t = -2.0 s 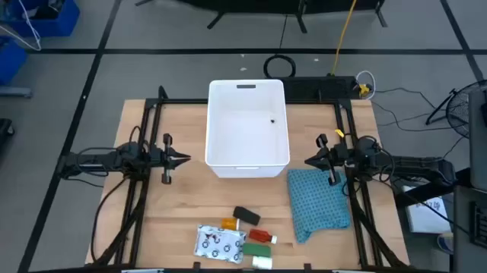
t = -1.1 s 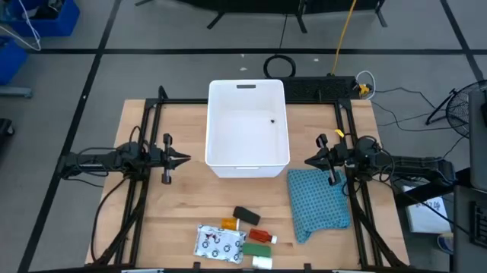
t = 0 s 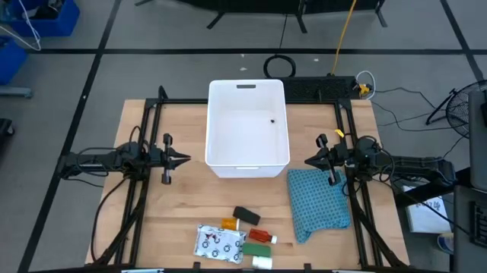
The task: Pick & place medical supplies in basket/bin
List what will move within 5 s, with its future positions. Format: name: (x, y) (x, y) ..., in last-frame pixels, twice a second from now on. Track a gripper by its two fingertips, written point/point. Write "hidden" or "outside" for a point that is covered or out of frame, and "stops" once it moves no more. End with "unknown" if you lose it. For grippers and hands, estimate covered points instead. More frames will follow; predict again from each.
robot's left gripper: (191, 157)/(191, 159) (191, 157)/(191, 159) (191, 157)/(191, 159) (191, 157)/(191, 159) (187, 152)/(187, 155) (188, 151)/(188, 153) stops
robot's right gripper: (304, 163)/(304, 163) (304, 163)/(304, 163) (304, 163)/(304, 163) (304, 163)/(304, 163) (309, 155)/(309, 155) (301, 151)/(301, 148) (276, 197)/(276, 186) (272, 236)/(272, 223) (270, 245)/(270, 232) stops

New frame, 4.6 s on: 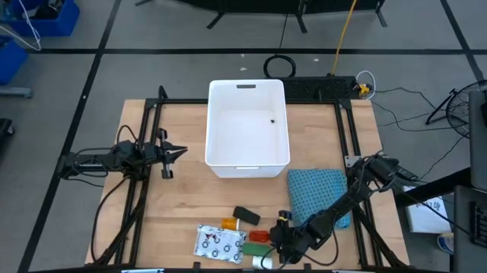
red bottle with white cap: (263, 237) (262, 232) (261, 228) (270, 214) (295, 191) (286, 140) (257, 102) (253, 113) (250, 123) (248, 130) (249, 130)
robot's right gripper: (270, 245)/(270, 233) (269, 241)/(269, 234) (270, 233)/(270, 227) (279, 218)/(277, 210) (305, 196)/(303, 190) (294, 138)/(295, 130) (260, 109)/(261, 103) (251, 124)/(250, 119) (254, 130)/(252, 123) (255, 116)/(253, 104) (275, 111)/(275, 109)

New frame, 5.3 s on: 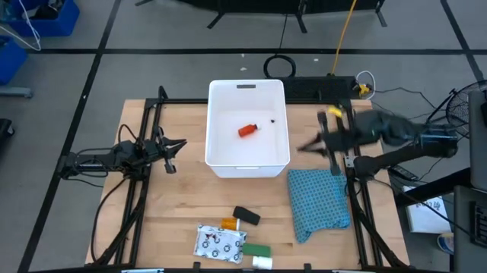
black bandage roll: (247, 215) (247, 215) (247, 215) (247, 215) (247, 215) (247, 215) hidden hidden hidden (237, 198) (188, 143)
robot's left gripper: (186, 140)/(187, 142) (186, 140)/(187, 142) (186, 139)/(187, 141) (197, 138)/(197, 140) (238, 179)/(238, 181) (253, 201)/(248, 215) (260, 210)/(252, 229) (258, 212)/(250, 229) (255, 216)/(252, 222) (243, 193)/(240, 199) (193, 137)/(195, 144)
robot's right gripper: (298, 151)/(298, 151) (313, 151)/(313, 151) (303, 158)/(303, 158) (303, 153)/(303, 153) (303, 154)/(303, 154) (303, 154)/(303, 154) (302, 154)/(302, 154) (301, 155)/(301, 155) (301, 155)/(301, 155) (301, 151)/(301, 151) (302, 155)/(302, 155)

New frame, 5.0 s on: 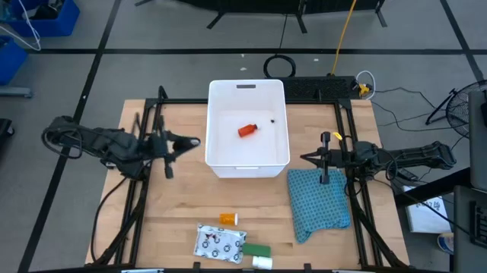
black bandage roll: (188, 143) (186, 141) (207, 131) (245, 116) (248, 140) (249, 148) stops
robot's left gripper: (193, 137)/(195, 144) (191, 139)/(193, 146) (203, 117)/(205, 121) (249, 113)/(250, 117) (254, 141)/(254, 144) (254, 147)/(255, 153) (254, 133)/(254, 149) (201, 119)/(202, 130) (184, 141)/(184, 142) (193, 160)/(193, 160) (193, 157)/(194, 157)

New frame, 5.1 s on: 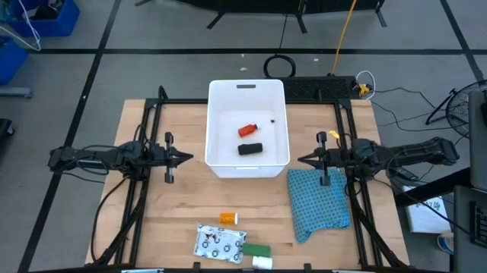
green bandage roll: (256, 249) (256, 249) (256, 249) (256, 250) (256, 251) (256, 249) (258, 231) (280, 205) (301, 179) (277, 121) (244, 114)
robot's left gripper: (194, 156)/(194, 157) (193, 149)/(193, 150) stops
robot's right gripper: (298, 159)/(298, 159) (276, 181)/(276, 181) (251, 237)/(251, 225) (246, 248)/(248, 235) (256, 253)/(257, 240) (257, 253)/(258, 242) (252, 234)/(251, 231) (289, 207)/(287, 204) (301, 180)/(300, 178) (275, 122)/(276, 119) (245, 118)/(244, 115)

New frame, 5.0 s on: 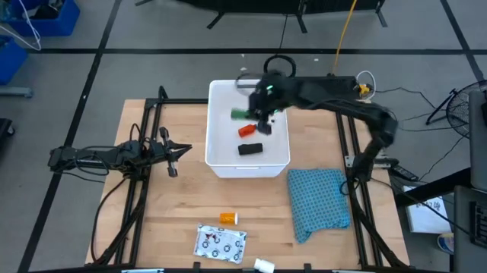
green bandage roll: (244, 114) (246, 133) (248, 144) stops
robot's left gripper: (192, 145)/(192, 147) (192, 145)/(192, 147) (192, 146)/(192, 147) (192, 146)/(192, 147) (192, 146)/(192, 147) (192, 145)/(193, 147) (192, 144)/(192, 146) (192, 143)/(192, 145) (190, 143)/(191, 145) (198, 163)/(199, 165) (214, 216)/(213, 220)
robot's right gripper: (245, 118)/(244, 115) (244, 138)/(244, 136) (246, 144)/(245, 142) (244, 144)/(243, 140) (244, 129)/(243, 119) (270, 139)/(270, 139) (299, 161)/(299, 161) (301, 156)/(301, 156) (301, 156)/(301, 156) (301, 153)/(301, 153) (300, 149)/(300, 149)

